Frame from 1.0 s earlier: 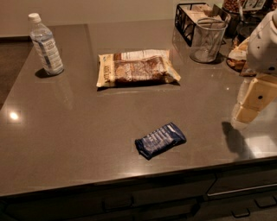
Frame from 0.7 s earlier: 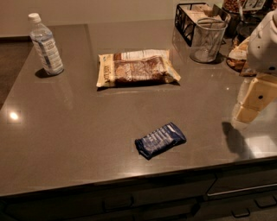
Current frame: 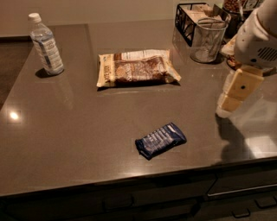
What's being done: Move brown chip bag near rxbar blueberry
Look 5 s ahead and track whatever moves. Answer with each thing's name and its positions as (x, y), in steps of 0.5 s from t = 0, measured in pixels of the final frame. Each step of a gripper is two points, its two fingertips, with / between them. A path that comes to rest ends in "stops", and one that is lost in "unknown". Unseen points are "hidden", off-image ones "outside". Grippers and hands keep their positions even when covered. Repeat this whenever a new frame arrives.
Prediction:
brown chip bag: (137, 69) (137, 69) (137, 69) (137, 69) (137, 69) (137, 69) (137, 69) (137, 68) (136, 67) (136, 68) (139, 76)
robot gripper: (222, 115)/(222, 51) (205, 102)/(210, 47) (181, 88)/(191, 44) (163, 80)/(174, 42) (153, 73)/(163, 41) (149, 74)/(156, 43) (145, 77)/(151, 47) (143, 78)/(148, 52) (144, 76)/(147, 60) (145, 71)/(147, 62) (149, 73)/(151, 66)

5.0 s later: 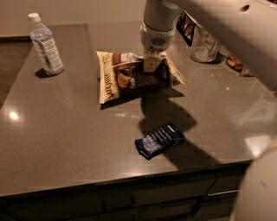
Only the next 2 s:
brown chip bag: (139, 76) (143, 84) (146, 91) (149, 97) (151, 104)
robot gripper: (149, 73)/(151, 66) (154, 81)/(156, 73) (157, 89)/(161, 76) (158, 98)/(165, 76) (159, 107)/(169, 76)

